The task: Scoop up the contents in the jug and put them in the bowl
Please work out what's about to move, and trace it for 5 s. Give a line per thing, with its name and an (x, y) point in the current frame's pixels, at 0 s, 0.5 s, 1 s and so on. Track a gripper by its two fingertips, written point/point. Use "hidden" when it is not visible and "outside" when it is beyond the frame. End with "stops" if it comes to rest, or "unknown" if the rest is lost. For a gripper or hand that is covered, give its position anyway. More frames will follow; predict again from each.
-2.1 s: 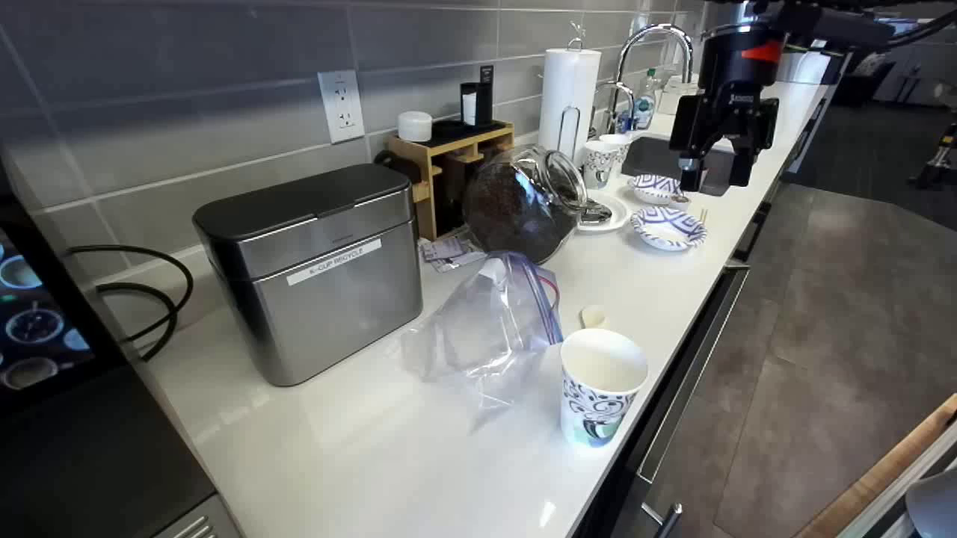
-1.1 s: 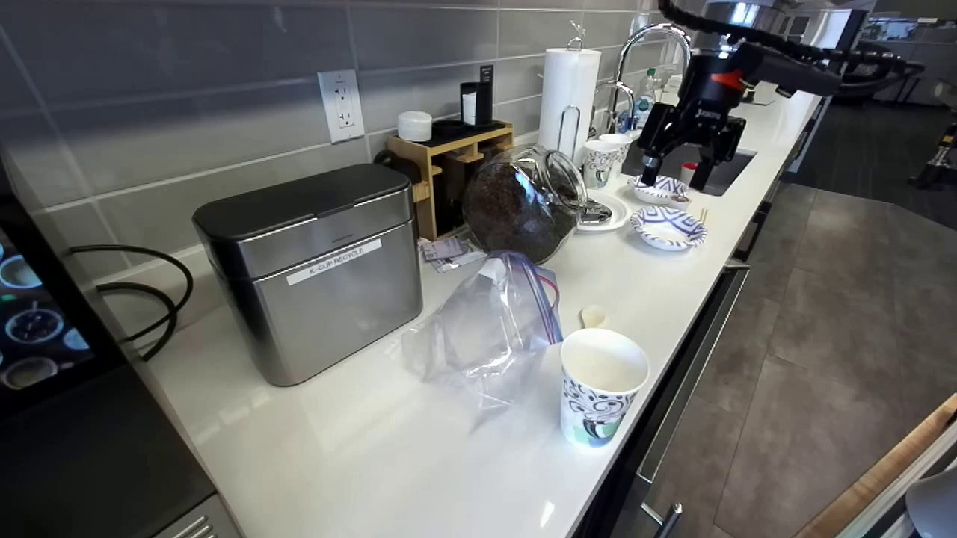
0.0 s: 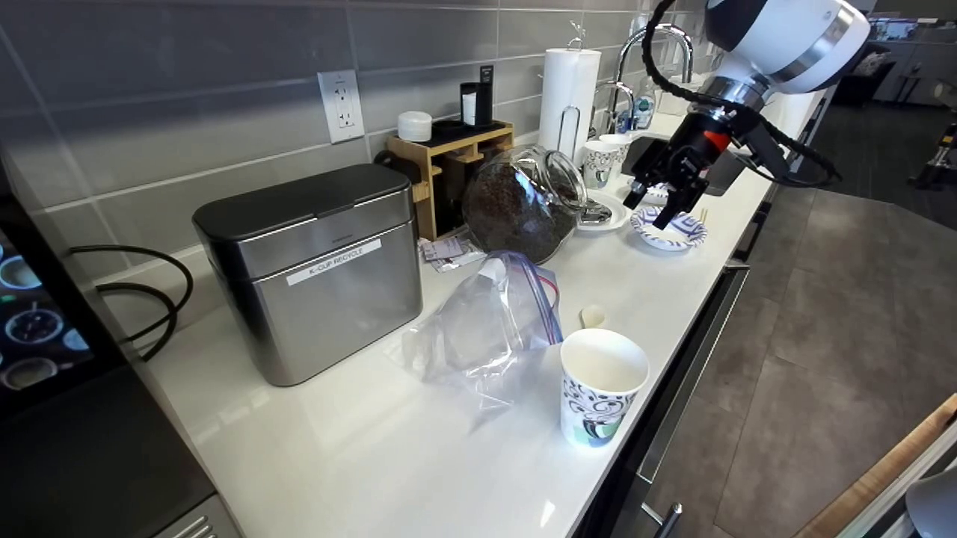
gripper: (655, 227)/(628, 209) (653, 224)/(627, 207) (634, 213)/(618, 193) (625, 216)/(615, 191) (614, 215)/(606, 187) (602, 216)/(595, 189) (590, 212)/(588, 202) (589, 206)/(589, 205) (589, 206)/(589, 205) (593, 212)/(590, 199) (595, 216)/(589, 187)

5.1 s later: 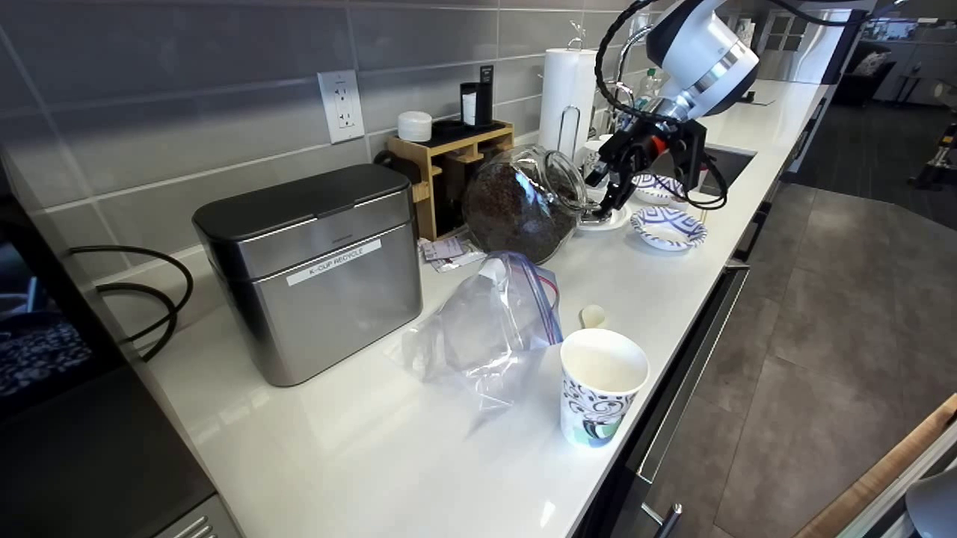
metal scoop: (564, 200) (566, 199) (568, 197) (577, 198) (588, 187) (587, 186) (585, 187) (578, 188) (572, 192) (566, 195) (560, 196)
gripper: (595, 216)/(589, 186) (587, 216)/(584, 200) (585, 212)/(585, 211) (596, 213)/(596, 212) (611, 198)/(611, 198) (612, 195)/(612, 194) (609, 197)/(609, 196) (604, 198)/(603, 198) (596, 196)/(596, 196) (592, 201)/(591, 201) (584, 202)/(584, 202)

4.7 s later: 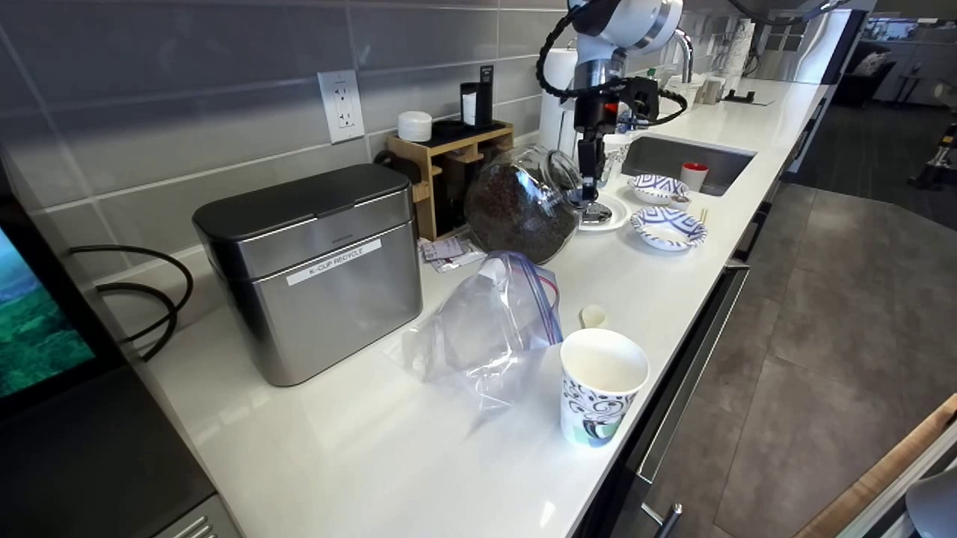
metal scoop: (562, 196) (558, 196) (556, 195) (555, 194) (558, 189) (562, 183) (586, 174) (618, 175) (652, 179) (676, 181) (697, 184)
gripper: (588, 201)/(587, 200) (584, 204)/(584, 203) (581, 203)/(580, 202) (578, 203)/(578, 202) (574, 197)/(574, 197) (585, 192)/(585, 190) (612, 179)/(612, 177) (650, 178)/(650, 176) (687, 182)/(688, 181) (721, 184)/(722, 183) (729, 185)/(730, 184)

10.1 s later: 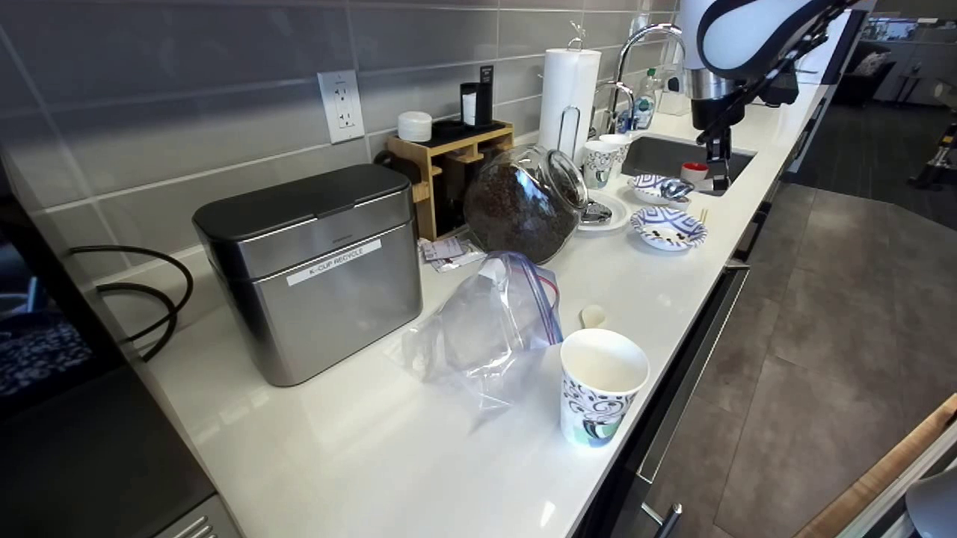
metal scoop: (686, 188) (672, 183) (654, 168) (634, 162) (612, 167) (597, 174) (587, 181) (580, 187) (575, 193) (572, 196) (569, 198)
gripper: (718, 187)/(718, 188) (705, 185)/(705, 185) (685, 174)/(686, 174) (664, 170)/(665, 169) (643, 172)/(643, 171) (628, 180)/(628, 179) (617, 186)/(617, 185) (606, 192)/(606, 191) (602, 196)/(601, 195) stops

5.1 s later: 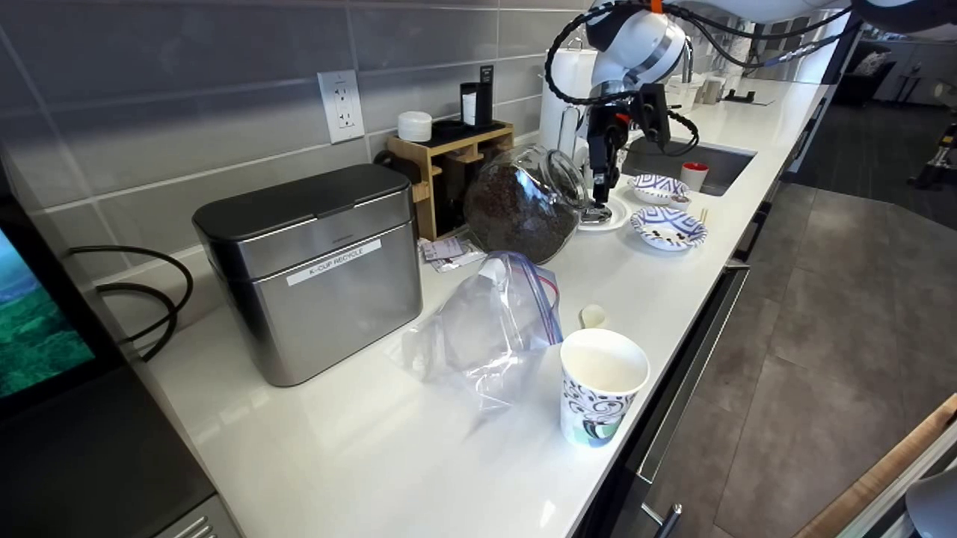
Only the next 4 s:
gripper: (600, 202)/(598, 198) (603, 205)/(594, 187) (615, 198)/(604, 174) (622, 178)/(613, 159) (607, 165)/(594, 152) (629, 155)/(618, 145) (656, 142)/(649, 134) (667, 133)/(663, 124) (672, 128)/(666, 119)

